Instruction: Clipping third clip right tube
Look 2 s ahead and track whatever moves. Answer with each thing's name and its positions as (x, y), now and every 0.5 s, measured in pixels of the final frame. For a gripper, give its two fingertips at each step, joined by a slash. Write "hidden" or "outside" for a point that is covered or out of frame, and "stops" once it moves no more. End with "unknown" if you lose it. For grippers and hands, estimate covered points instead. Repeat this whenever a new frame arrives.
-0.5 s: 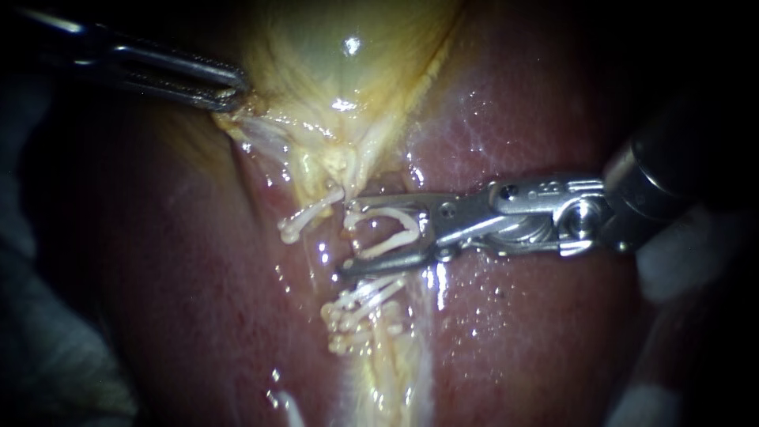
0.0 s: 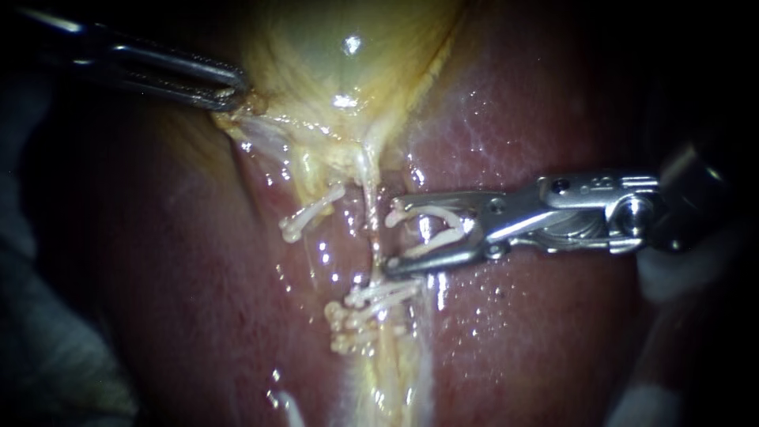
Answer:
white surgical clip: (425, 230) (408, 228) (376, 235) (370, 220) (365, 204)
right gripper: (390, 202)/(384, 268) (376, 200)/(365, 266) (340, 209)/(331, 268) (332, 202)/(324, 242) (324, 196)/(317, 217)

